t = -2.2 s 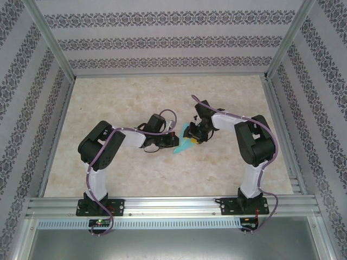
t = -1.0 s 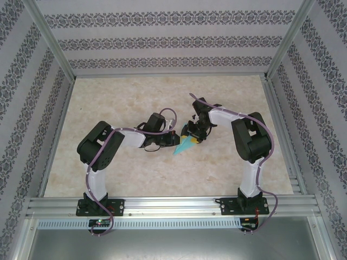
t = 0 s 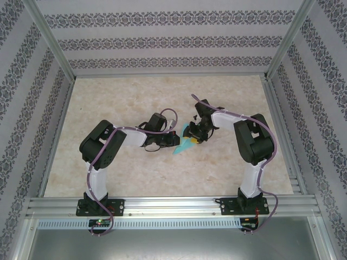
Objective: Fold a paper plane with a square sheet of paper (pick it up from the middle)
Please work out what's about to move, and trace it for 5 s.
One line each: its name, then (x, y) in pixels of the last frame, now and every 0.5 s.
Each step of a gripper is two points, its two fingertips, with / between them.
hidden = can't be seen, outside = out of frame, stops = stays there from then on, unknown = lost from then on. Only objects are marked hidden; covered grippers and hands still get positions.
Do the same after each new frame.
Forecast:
robot's right gripper: (185, 140)/(191, 143) (184, 140)/(191, 143) (184, 140)/(191, 144) (184, 140)/(191, 144) (184, 140)/(191, 144) (185, 140)/(191, 144) (184, 140)/(192, 144) (184, 140)/(192, 144) (185, 141)/(192, 144) (184, 138)/(191, 141) (185, 132)/(187, 132)

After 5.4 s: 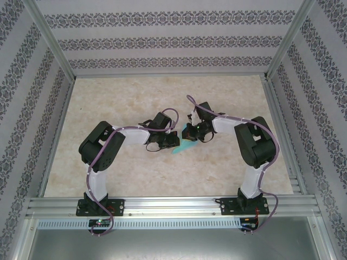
robot's left gripper: (178, 145)/(178, 145) (178, 145)/(178, 145) (177, 145)/(178, 145) (177, 145)/(178, 145) (177, 145)/(178, 145) (177, 145)/(178, 145) (182, 142)/(184, 142) (180, 148)/(182, 147) (179, 149)/(181, 149) (175, 153)/(176, 153) (171, 156)/(172, 156)
robot's right gripper: (182, 139)/(182, 139) (183, 141)/(183, 141) (188, 134)/(188, 134) (198, 123)/(198, 124) (191, 123)/(192, 123) (185, 135)/(185, 135) stops

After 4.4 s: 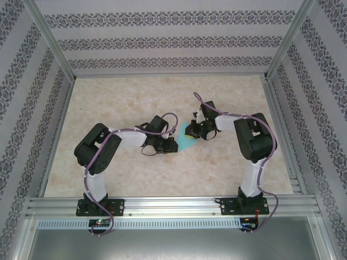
robot's left gripper: (175, 153)/(177, 152) (172, 155)/(174, 155) (179, 142)/(180, 142) (182, 145)/(182, 145) (172, 155)/(173, 155) (178, 142)/(178, 142) (179, 146)/(180, 146) (179, 146)/(180, 146) (179, 146)/(179, 146) (179, 144)/(184, 143) (167, 127)/(181, 126)
robot's right gripper: (185, 135)/(186, 136) (185, 136)/(186, 136) (185, 136)/(186, 136) (185, 136)/(186, 136) (185, 136)/(186, 136) (185, 136)/(185, 136) (185, 134)/(185, 135) (181, 137)/(182, 137) (193, 127)/(194, 127) (200, 119)/(204, 122) (192, 129)/(197, 133)

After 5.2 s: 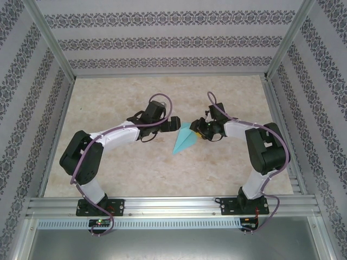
light blue folded paper: (186, 135) (186, 135) (186, 135) (188, 119) (180, 107) (178, 109) (177, 110) (174, 112) (145, 113) (136, 120) (139, 125)
robot's left gripper: (160, 126)/(177, 124) (159, 124)/(175, 120) (158, 123)/(172, 116) (159, 127)/(170, 120) (169, 124)/(175, 120) (173, 119)/(175, 118) (173, 119)/(174, 118) (171, 122)/(171, 122) (146, 114)/(147, 114) (130, 126)/(131, 126) (146, 130)/(157, 130)
robot's right gripper: (190, 129)/(195, 133) (185, 130)/(188, 133) (182, 135)/(183, 136) (186, 119)/(186, 120) (178, 109)/(178, 109) (175, 107)/(175, 108) (173, 110)/(174, 111) (184, 105)/(187, 110) (201, 106)/(212, 113) (204, 112)/(215, 119) (202, 117)/(213, 123)

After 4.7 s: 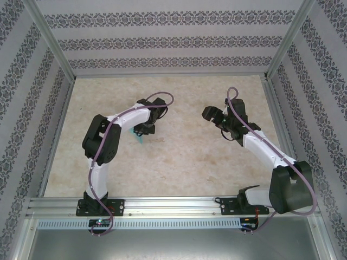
light blue folded paper: (138, 124) (140, 126) (140, 126) (142, 127) (150, 131) (165, 136) (168, 136) stops
robot's left gripper: (138, 132)/(140, 133) (146, 124)/(160, 123) (115, 118)/(131, 111) (102, 126)/(119, 117) (106, 125)/(122, 116) (115, 128)/(130, 118) (135, 136)/(147, 126) (149, 140)/(158, 133) (155, 144)/(162, 138) (159, 146)/(165, 141) (164, 142)/(167, 140)
robot's right gripper: (204, 113)/(216, 120) (186, 125)/(196, 129) (144, 134)/(149, 134) (142, 139)/(146, 139) (160, 146)/(165, 145) (174, 140)/(180, 139) (170, 136)/(173, 137) (172, 139)/(175, 140) (173, 137)/(176, 139) stops

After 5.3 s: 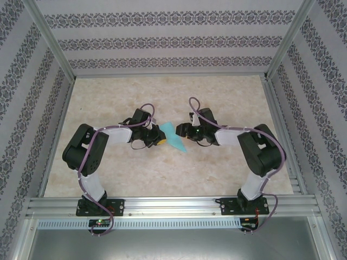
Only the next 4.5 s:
robot's left gripper: (165, 141)/(166, 140) (167, 139)/(167, 139) (166, 139)/(167, 138) (166, 138)/(167, 138) (164, 137)/(168, 134) (149, 129)/(155, 123) (150, 137)/(154, 133) (154, 136)/(157, 132) (158, 137)/(160, 134) (162, 136)/(164, 134)
robot's right gripper: (175, 132)/(182, 135) (173, 143)/(182, 137) (170, 145)/(177, 138) (168, 141)/(172, 137) (170, 140)/(170, 139) (169, 138)/(169, 138) (166, 139)/(166, 139) stops

